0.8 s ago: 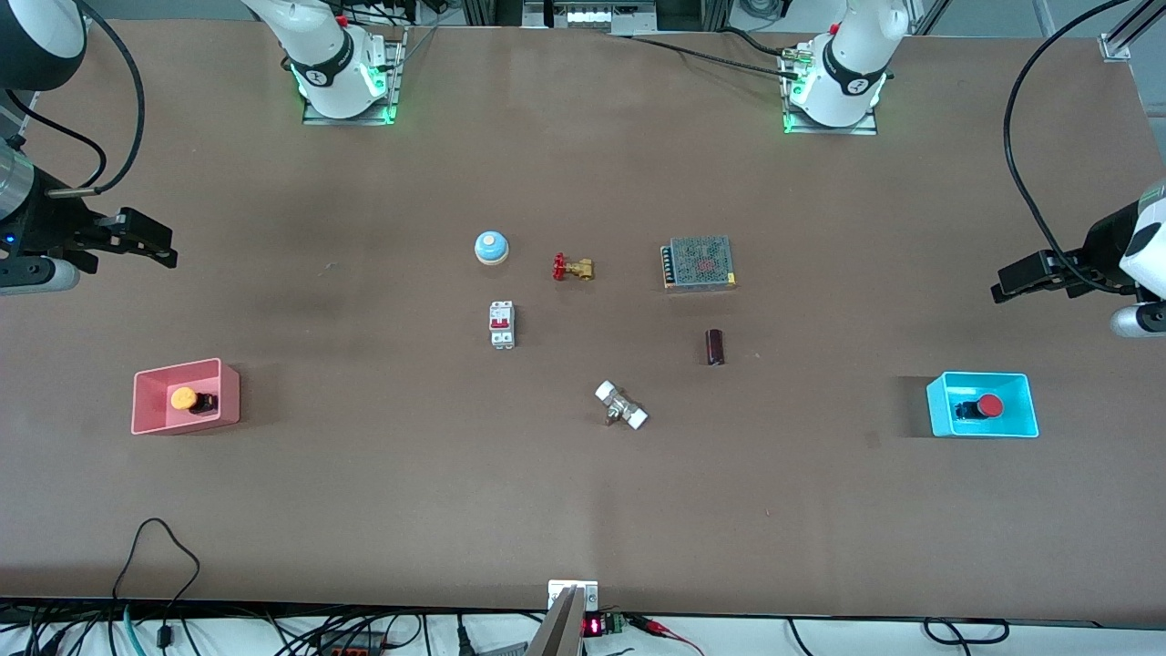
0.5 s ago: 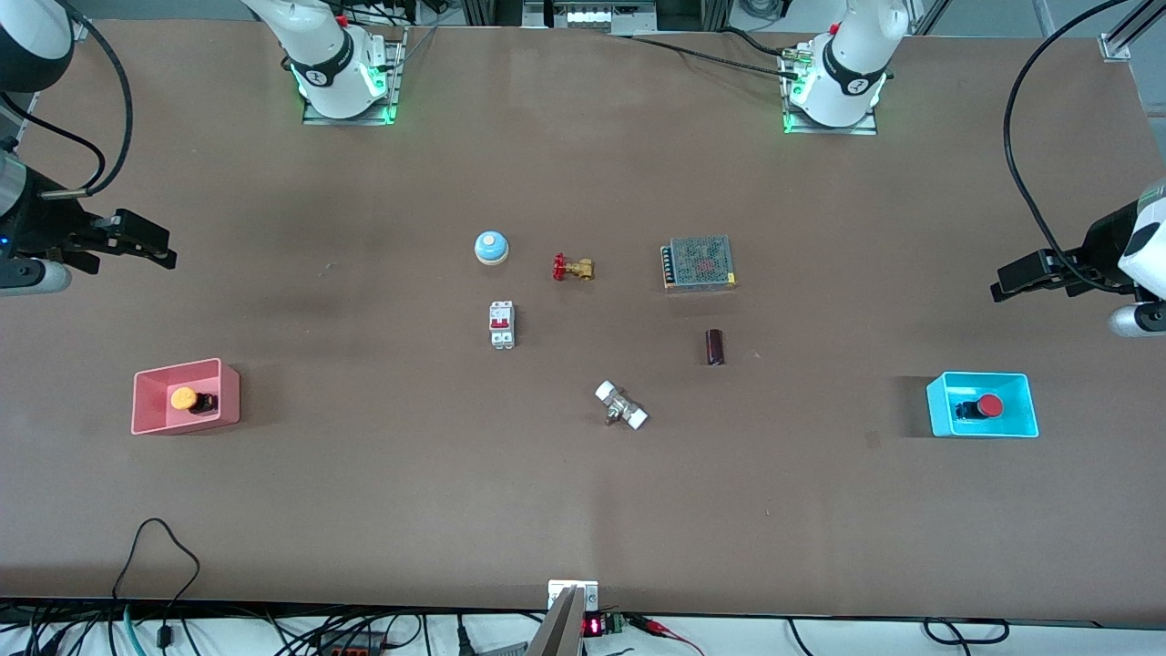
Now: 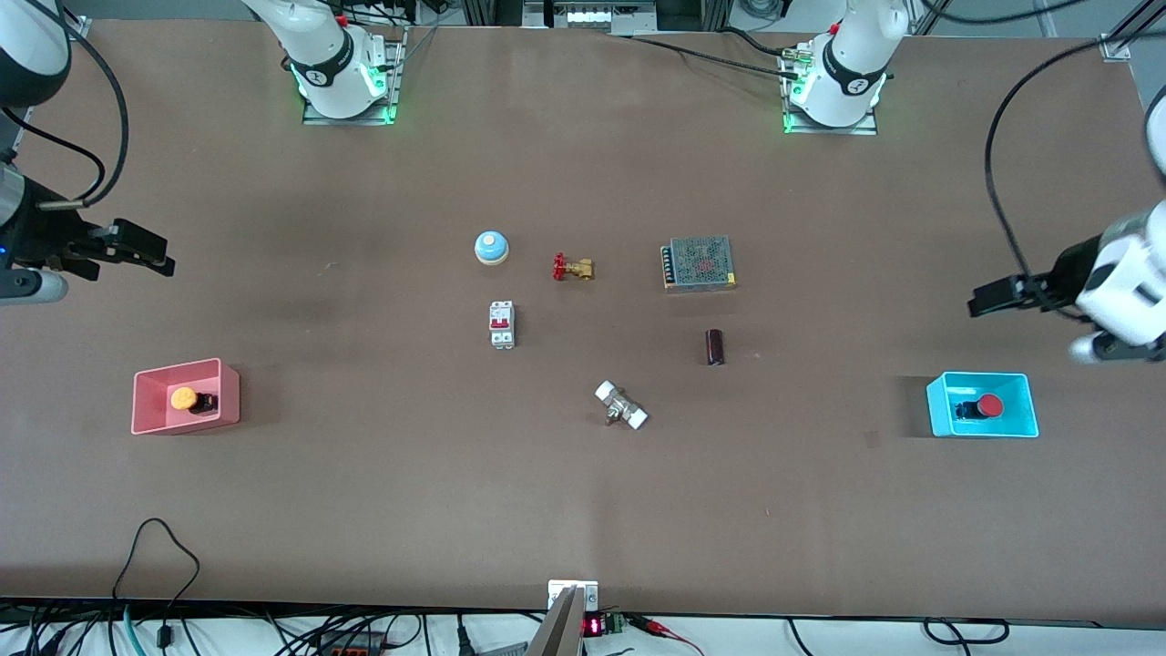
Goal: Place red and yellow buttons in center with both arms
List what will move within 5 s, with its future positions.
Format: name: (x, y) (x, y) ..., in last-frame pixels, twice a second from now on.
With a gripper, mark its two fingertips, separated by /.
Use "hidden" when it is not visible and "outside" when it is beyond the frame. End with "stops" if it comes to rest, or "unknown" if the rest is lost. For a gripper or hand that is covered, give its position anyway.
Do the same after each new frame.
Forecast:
yellow push button: (193, 399) (193, 399) (193, 399) (193, 399) (193, 399) (193, 399) (193, 399) (193, 399) (193, 399) (199, 380) (212, 354)
red push button: (980, 406) (980, 406) (980, 406) (980, 406) (980, 406) (980, 406) (980, 406) (980, 406) (1006, 405) (960, 374) (874, 330)
robot's left gripper: (970, 311)/(1033, 308) (942, 390)/(995, 383) (980, 411)/(1030, 405) (967, 403)/(1015, 404) (949, 399)/(996, 400) (952, 404)/(994, 405) (952, 401)/(988, 402) (958, 401)/(980, 401) (977, 404)/(998, 405) (962, 349)/(986, 353) (858, 322)/(879, 326)
robot's right gripper: (98, 274)/(167, 269) (118, 295)/(181, 287) (103, 362)/(164, 353) (118, 402)/(177, 390) (139, 417)/(195, 402) (150, 420)/(205, 404) (154, 420)/(207, 403) (165, 419)/(206, 406) (177, 417)/(201, 409) (174, 417)/(195, 409) (195, 377)/(218, 372)

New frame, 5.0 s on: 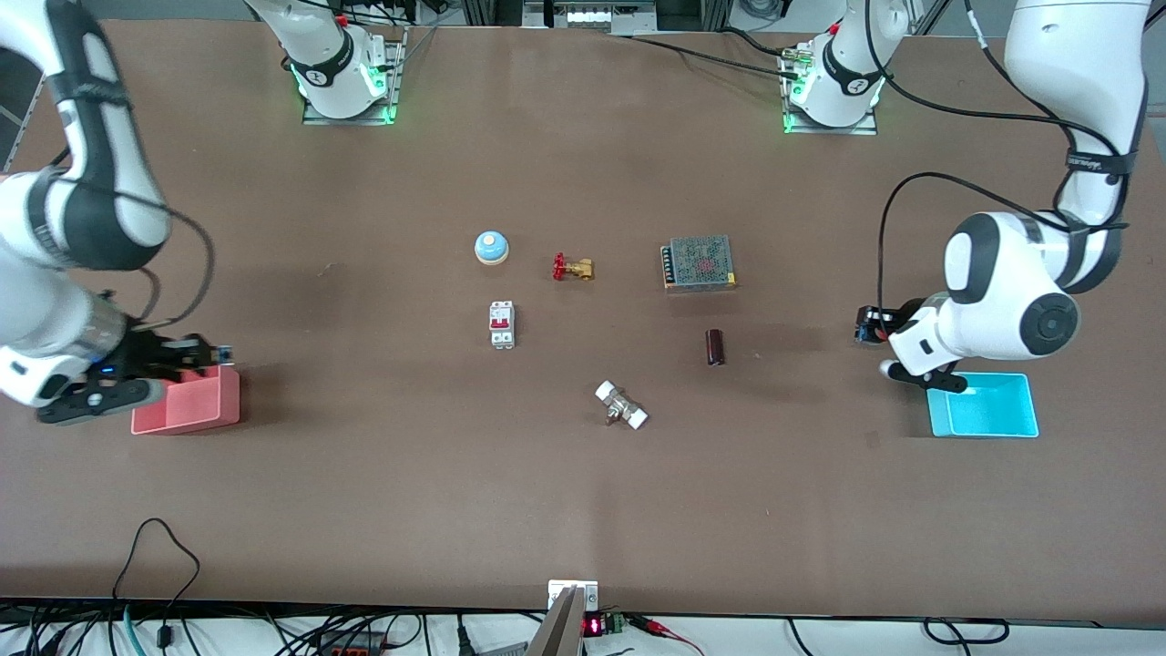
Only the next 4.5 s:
yellow push button: (208, 354) (289, 366) (365, 377) (387, 372) stops
red push button: (874, 330) (861, 330) (849, 330) stops
robot's left gripper: (860, 321)/(880, 326) (842, 327)/(863, 329) (832, 326)/(852, 324) (826, 325)/(859, 322) (875, 346)/(928, 343) (964, 356)/(1024, 349) (995, 336)/(1055, 328) (987, 335)/(1049, 328) (994, 336)/(1056, 329) (995, 311)/(1060, 305)
robot's right gripper: (188, 377)/(211, 372) (323, 386)/(345, 386) (345, 391)/(366, 391) (365, 387)/(387, 388) (372, 387)/(394, 387) (372, 388)/(394, 389) (365, 387)/(400, 388) (316, 390)/(369, 393) (148, 290)/(216, 290) (110, 256)/(179, 258)

